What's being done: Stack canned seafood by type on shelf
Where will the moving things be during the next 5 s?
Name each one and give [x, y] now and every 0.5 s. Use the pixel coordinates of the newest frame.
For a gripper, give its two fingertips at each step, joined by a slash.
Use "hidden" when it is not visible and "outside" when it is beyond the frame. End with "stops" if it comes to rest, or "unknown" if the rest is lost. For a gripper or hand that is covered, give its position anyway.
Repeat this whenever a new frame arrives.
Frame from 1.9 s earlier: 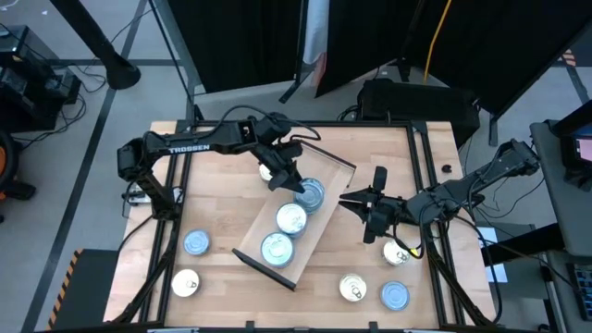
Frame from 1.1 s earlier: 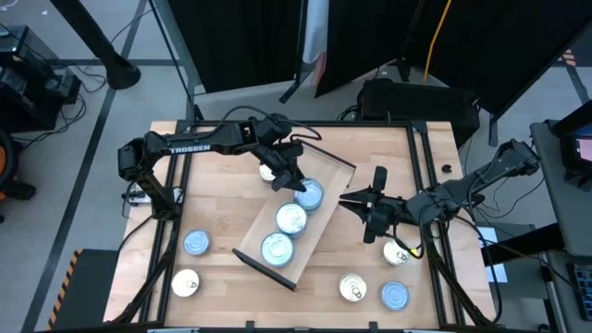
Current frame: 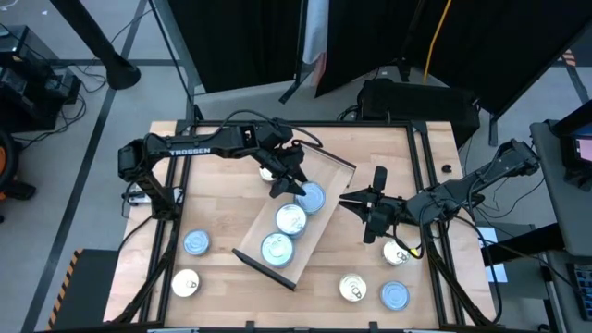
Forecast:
robot's left gripper: [307, 183]/[304, 195] [303, 182]/[301, 194] [287, 166]/[286, 180] [252, 181]/[253, 199] [247, 214]/[250, 232] stops
robot's right gripper: [339, 201]/[339, 197] [339, 202]/[340, 197] [342, 199]/[343, 194] [361, 248]/[361, 244] [387, 227]/[387, 226] [393, 210]/[393, 210] [400, 211]/[400, 211] [394, 214]/[394, 214] [397, 205]/[397, 205] [398, 207]/[398, 207] [383, 209]/[383, 209]

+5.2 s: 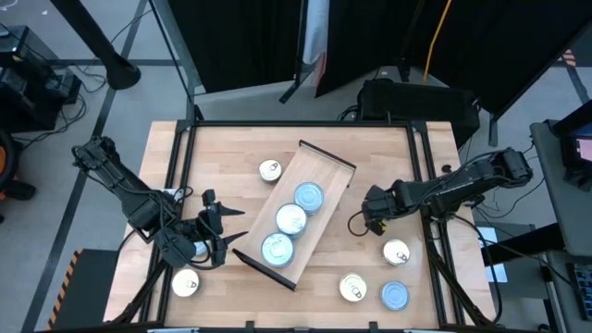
blue seafood can: hidden hidden hidden hidden [384, 213] [383, 212] [376, 208] [366, 203] hidden hidden hidden
robot's right gripper: [381, 211]/[381, 210] [380, 214]/[380, 214] [377, 222]/[377, 222] [372, 224]/[372, 224] [373, 224]/[373, 224] [372, 224]/[372, 224] [371, 227]/[371, 227] [368, 222]/[368, 220] [367, 208]/[369, 193] [375, 208]/[377, 193] [373, 211]/[373, 202]

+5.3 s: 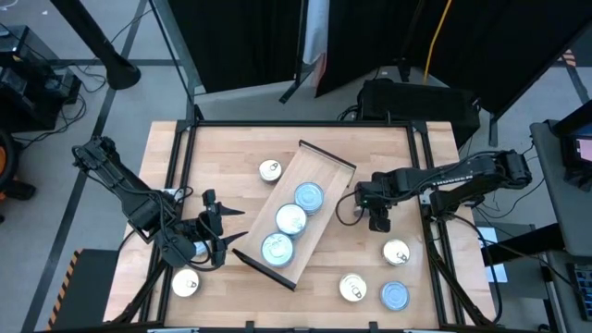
blue seafood can: [364, 204] [361, 202] [358, 200] [351, 194] [331, 174] [318, 169] [312, 172] [312, 171] [311, 174] [307, 186] [302, 198]
robot's left gripper: [246, 213]/[248, 232] [246, 213]/[249, 232] [253, 216]/[256, 236] [252, 188]/[261, 210] [298, 188]/[296, 187] [302, 204]/[298, 195] [305, 188]/[299, 179] [305, 180]/[300, 174] [305, 182]/[301, 178] [300, 195]/[300, 199] [289, 199]/[287, 208]
robot's right gripper: [371, 213]/[372, 205] [358, 245]/[355, 238] [355, 231]/[348, 222] [360, 190]/[354, 180] [339, 169]/[336, 161] [323, 177]/[322, 170] [319, 180]/[318, 174] [318, 181]/[317, 175] [324, 187]/[321, 171] [337, 191]/[341, 166] [318, 198]/[325, 179]

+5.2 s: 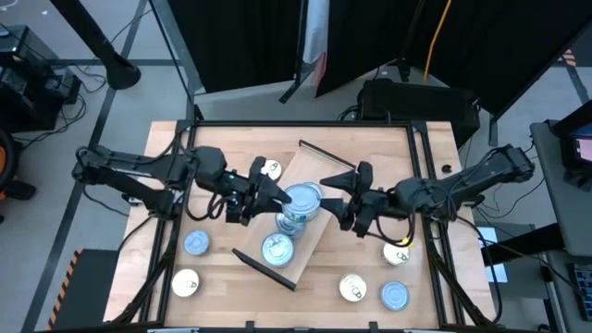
blue seafood can: [301, 203] [305, 208] [306, 208] [307, 204] [309, 195] [314, 190] [319, 190] [318, 191] [316, 193] stops
robot's left gripper: [290, 201]/[287, 209] [296, 207]/[292, 215] [297, 205]/[293, 213] [298, 203]/[294, 211] [301, 191]/[295, 208] [295, 179]/[292, 200] [263, 176]/[263, 200] [267, 188]/[266, 212] [267, 188]/[266, 212] [267, 190]/[265, 214] [273, 198]/[270, 222]
robot's right gripper: [315, 201]/[320, 182] [309, 204]/[313, 185] [310, 212]/[313, 199] [311, 211]/[312, 204] [312, 203]/[314, 196] [318, 194]/[319, 188] [323, 196]/[322, 190] [322, 197]/[320, 191] [321, 199]/[318, 192] [318, 204]/[314, 191] [318, 209]/[312, 193]

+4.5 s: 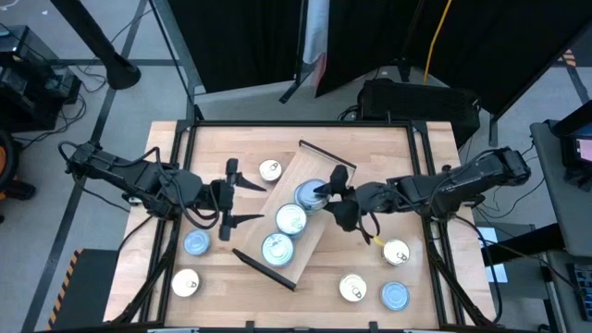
robot's left gripper: [267, 190]/[265, 214] [273, 198]/[270, 222] [272, 202]/[269, 226] [268, 213]/[264, 236] [230, 227]/[237, 244] [200, 239]/[209, 252] [202, 253]/[204, 255] [202, 250]/[202, 251] [203, 253]/[203, 253] [202, 254]/[202, 255] [205, 266]/[205, 267]
robot's right gripper: [318, 204]/[314, 191] [318, 209]/[312, 193] [319, 209]/[313, 194] [321, 213]/[316, 197] [352, 239]/[347, 220] [356, 271]/[351, 252] [346, 279]/[342, 260] [346, 279]/[341, 260] [346, 279]/[342, 260] [347, 279]/[342, 260] [350, 283]/[345, 263]

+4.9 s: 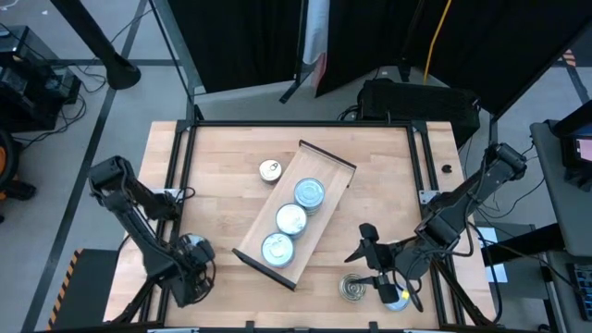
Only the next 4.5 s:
blue seafood can: [194, 244] [192, 244] hidden hidden hidden [228, 241] [260, 213] [295, 198] [306, 200] [306, 200]
robot's left gripper: [204, 263]/[204, 263] [197, 247]/[198, 254] [196, 230]/[195, 252] [197, 230]/[196, 248] [202, 245]/[201, 254] [219, 249]/[217, 260] [264, 197]/[261, 210] [306, 185]/[306, 192] [309, 185]/[309, 193] [313, 183]/[313, 192]
robot's right gripper: [350, 282]/[345, 263] [351, 282]/[346, 263] [351, 282]/[346, 263] [351, 282]/[346, 263] [344, 270]/[340, 251] [339, 250]/[336, 238] [333, 231]/[334, 234] [321, 202]/[317, 216] [314, 197]/[310, 212] [313, 199]/[311, 204]

